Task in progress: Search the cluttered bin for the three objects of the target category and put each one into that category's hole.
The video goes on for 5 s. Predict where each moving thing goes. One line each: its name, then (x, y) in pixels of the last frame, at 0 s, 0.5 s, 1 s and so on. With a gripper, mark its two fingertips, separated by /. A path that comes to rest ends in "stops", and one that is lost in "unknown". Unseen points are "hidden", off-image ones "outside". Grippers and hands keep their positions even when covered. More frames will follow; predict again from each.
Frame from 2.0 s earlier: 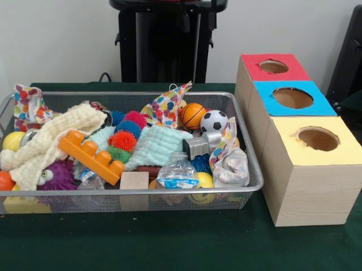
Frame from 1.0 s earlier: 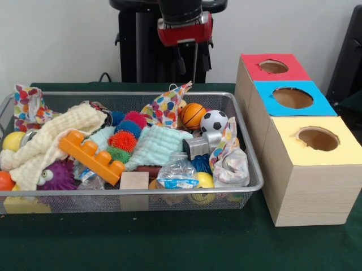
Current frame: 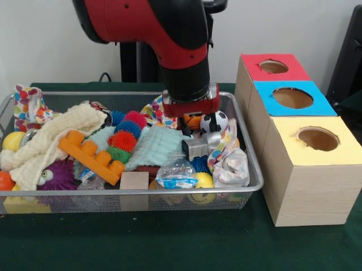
crumpled polka-dot paper: (229, 160) (220, 171) (219, 171) (222, 170) (223, 170) (223, 170) (223, 170) (222, 170) stops
crushed clear plastic bottle: (176, 175) (161, 171) stops
silver metal fitting: (202, 146) (186, 164) (185, 161) (188, 158) (191, 157) (191, 157) (191, 157) (186, 158) stops
light blue cloth: (156, 147) (147, 148) stops
gripper: (208, 137)/(189, 140) (200, 162)/(179, 165) (195, 163)/(175, 166) (194, 155)/(173, 158) (200, 127)/(177, 131) (227, 112)/(203, 116) (228, 130)/(204, 134) (219, 162)/(197, 165) (214, 180)/(191, 183) (207, 196)/(184, 198) (206, 198)/(184, 201)

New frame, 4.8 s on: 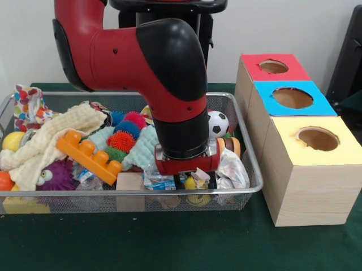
crumpled polka-dot paper: (221, 172) (221, 172) (225, 172) (229, 172) stops
gripper: (206, 198)/(184, 201) (207, 198)/(184, 201) (212, 196)/(189, 199) (241, 184)/(217, 188) (258, 180)/(235, 184) (248, 179)/(248, 179) (249, 176)/(249, 176) (241, 164)/(241, 164) (231, 160)/(231, 160) (230, 158)/(230, 158) (234, 158)/(226, 159)

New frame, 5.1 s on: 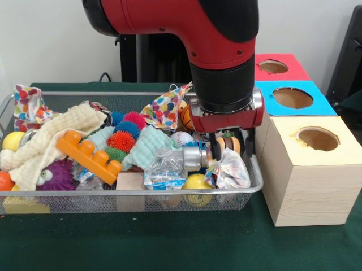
gripper: (236, 158)/(223, 159) (249, 159)/(224, 163) (255, 162)/(231, 166) (244, 160)/(219, 163) (234, 150)/(208, 154) (233, 152)/(207, 156) (230, 160)/(204, 163) (220, 171)/(195, 174) (209, 172)/(208, 172) (213, 172)/(213, 172) (215, 171)/(215, 171)

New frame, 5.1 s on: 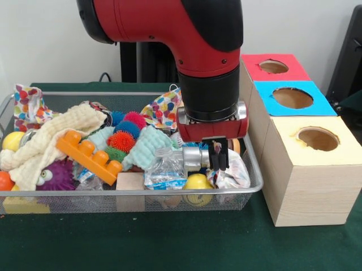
gripper: (216, 171)/(216, 171) (222, 141)/(222, 141) (234, 106)/(234, 106) (241, 99)/(241, 99) (233, 125)/(233, 125) (240, 135)/(212, 139) (238, 146)/(211, 150) (234, 162)/(208, 165) (230, 190)/(203, 193) (237, 192)/(210, 196) (247, 162)/(220, 167)

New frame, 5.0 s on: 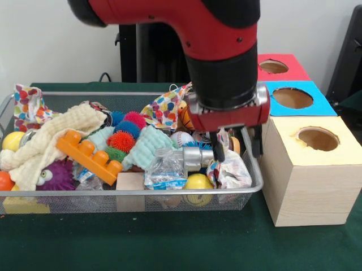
crumpled polka-dot paper: (229, 167) (229, 166) (229, 166) (229, 166) (235, 170) (239, 173) (235, 171) (230, 169) (227, 169) (228, 169) (232, 170)
crushed clear plastic bottle: (165, 172) (165, 172) (165, 172) (166, 172) (175, 175) stops
silver metal fitting: (191, 158) (191, 158) (191, 158) (192, 159) (201, 155) (200, 150) (199, 149) (196, 151) stops
gripper: (247, 163)/(220, 167) (245, 136)/(218, 140) (212, 152)/(187, 154) (205, 155)/(182, 157) (236, 160)/(213, 162) (263, 162)/(241, 166) (254, 157)/(230, 161) (216, 161)/(211, 162) (207, 163)/(207, 163) (209, 163)/(209, 163) (224, 163)/(224, 163)

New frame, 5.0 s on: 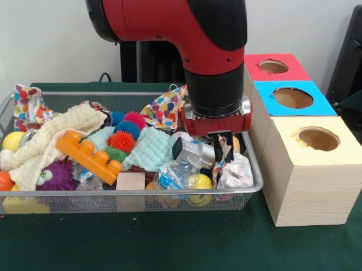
crumpled polka-dot paper: (232, 170) (236, 163) (245, 156) (265, 164) (268, 163) (278, 146) (306, 111) (327, 76) (331, 73) (324, 83) (320, 101)
silver metal fitting: (196, 152) (196, 152) (201, 156) stops
gripper: (225, 163)/(225, 163) (245, 155)/(245, 155) (267, 143)/(267, 143) (277, 140)/(277, 140) (283, 136)/(283, 136) (292, 121)/(292, 121) (328, 73)/(328, 73) (350, 31)/(350, 31) (349, 32)/(349, 32) (334, 45)/(334, 45) (328, 68)/(328, 68)

